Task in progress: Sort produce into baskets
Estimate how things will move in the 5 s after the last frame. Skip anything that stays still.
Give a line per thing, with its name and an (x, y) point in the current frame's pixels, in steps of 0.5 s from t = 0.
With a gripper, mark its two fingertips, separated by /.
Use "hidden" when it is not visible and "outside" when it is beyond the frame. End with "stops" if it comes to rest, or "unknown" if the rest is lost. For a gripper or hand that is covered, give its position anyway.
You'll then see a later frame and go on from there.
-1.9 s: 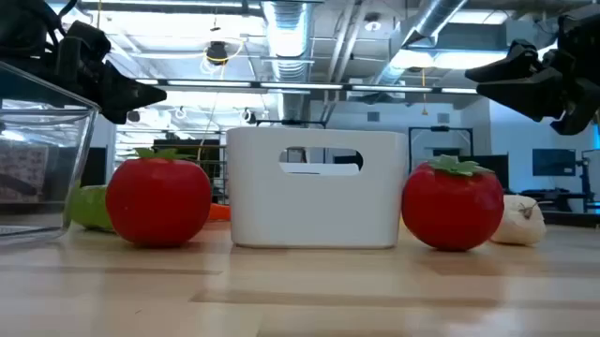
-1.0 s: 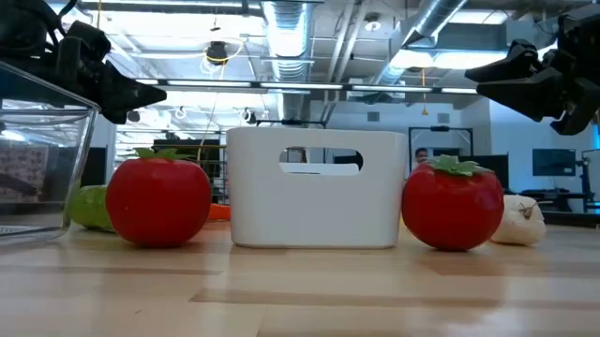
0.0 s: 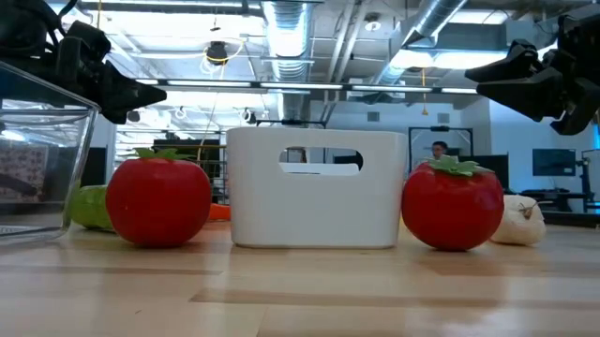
green cucumber: (112, 208) (112, 208) (112, 208) (112, 208) (112, 208) (112, 208) (112, 208) (112, 208) (112, 208) (118, 202) (151, 164)
clear plastic bin: (39, 155) (39, 155) (39, 155) (39, 155) (39, 155) (39, 155) (39, 155) (39, 155) (38, 156) (28, 156) (23, 156)
robot's left gripper: (166, 99)/(166, 99) (168, 99)/(167, 97) (169, 103)/(167, 83) (176, 98)/(170, 77) (184, 122)/(169, 106) (197, 131)/(181, 117) (157, 148)/(134, 133) (135, 155)/(99, 137) (114, 209)/(70, 198) (102, 222)/(75, 218) (130, 164)/(105, 161)
robot's right gripper: (476, 94)/(463, 78) (476, 93)/(463, 78) (476, 94)/(463, 78) (476, 94)/(463, 78) (476, 93)/(463, 78) (476, 91)/(462, 79) (478, 83)/(462, 101) (476, 82)/(462, 104) stops

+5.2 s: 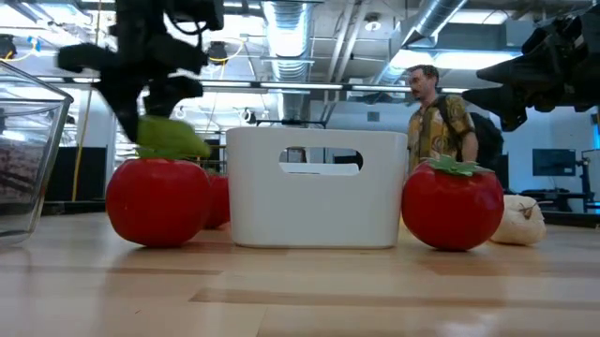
green cucumber: (172, 139) (239, 118) (242, 139) hidden hidden hidden hidden hidden hidden hidden hidden
orange carrot: hidden hidden hidden hidden hidden hidden hidden hidden (474, 183) (424, 145) hidden
robot's left gripper: (160, 143)/(140, 142) (218, 124)/(214, 128) (214, 154)/(209, 163) (216, 141)/(211, 154) (219, 91)/(229, 94) (225, 71)/(231, 55) (206, 70)/(212, 55) (199, 64)/(205, 48) (178, 67)/(185, 52) (174, 63)/(180, 46) (172, 61)/(179, 44)
robot's right gripper: (475, 78)/(461, 101) (475, 78)/(461, 101) (468, 84)/(459, 105) (468, 81)/(459, 102) (471, 88)/(464, 107) (467, 140)/(462, 149) (490, 193)/(479, 197) (493, 223)/(484, 222) (472, 185)/(462, 185) (421, 147)/(418, 143) (410, 143)/(411, 137)

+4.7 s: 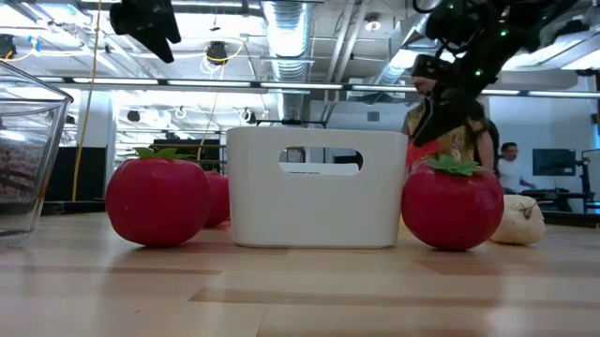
green cucumber: hidden hidden hidden hidden hidden hidden hidden hidden hidden (36, 95) (95, 84)
clear plastic bin: (23, 156) (23, 156) (23, 156) (23, 156) (23, 156) (16, 139) (4, 112) stops
robot's left gripper: (173, 61)/(179, 44) (155, 65)/(164, 44) (30, 83)/(59, 79) outside outside outside outside outside outside (9, 103)/(23, 110) (130, 73)/(143, 73)

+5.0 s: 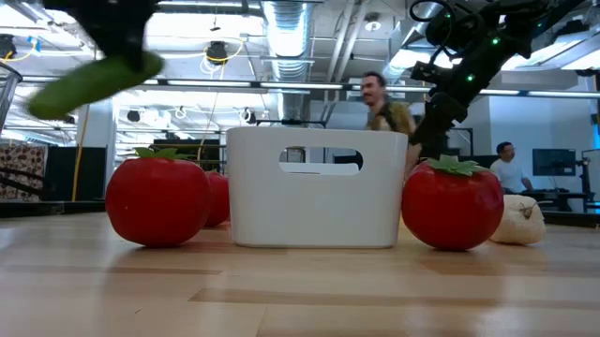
green cucumber: (95, 84) (188, 99) (244, 109) (245, 109) hidden hidden hidden hidden hidden hidden hidden
robot's left gripper: (130, 73)/(143, 73) (226, 96)/(234, 96) (252, 97)/(260, 94) (246, 100)/(258, 97) stops
robot's right gripper: (411, 144)/(413, 139) (411, 144)/(413, 139) (411, 144)/(413, 139) (407, 140)/(408, 137) (420, 135)/(414, 135) (453, 161)/(438, 165) (453, 160)/(436, 164) (455, 159)/(434, 165) (462, 158)/(440, 166) (470, 219)/(447, 216) (469, 220)/(450, 217)

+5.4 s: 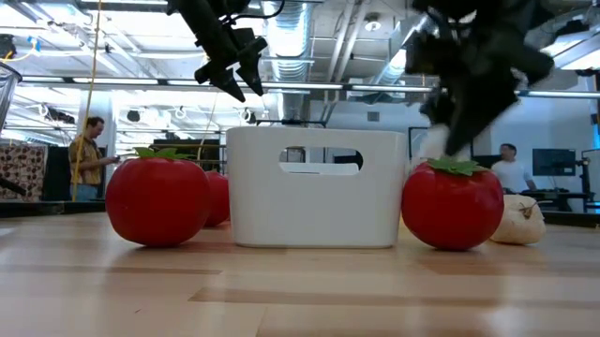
robot's left gripper: (245, 101)/(261, 96) (245, 101)/(261, 96) (245, 101)/(261, 96) (245, 101)/(261, 96) (259, 71)/(269, 60) (247, 55)/(249, 39) (217, 75)/(219, 50) (218, 79)/(226, 56) (226, 85)/(234, 66) (226, 87)/(231, 70) (221, 147)/(217, 151)
robot's right gripper: (444, 153)/(428, 159) (356, 98)/(348, 113) (322, 117)/(317, 129) (320, 117)/(316, 131) (322, 112)/(317, 128) (325, 66)/(320, 92) (331, 61)/(326, 88) stops

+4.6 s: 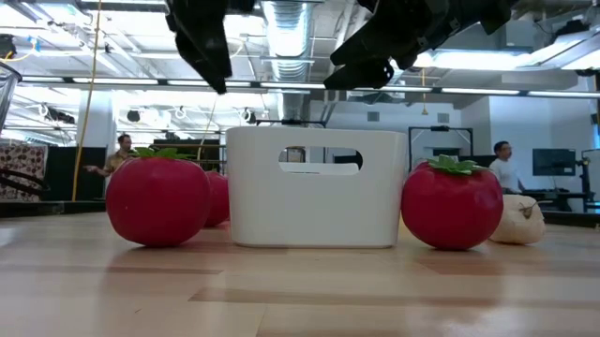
red tomato: (205, 200) (205, 200) (205, 200) (205, 200) (205, 200) (210, 155) (215, 109) (219, 64) hidden hidden hidden
robot's left gripper: (225, 96)/(230, 83) (222, 155)/(215, 161) (227, 158)/(221, 165) (226, 167)/(218, 176) (221, 185)/(210, 199) (217, 191)/(208, 206) (221, 172)/(214, 180) (220, 68)/(220, 57) outside outside outside

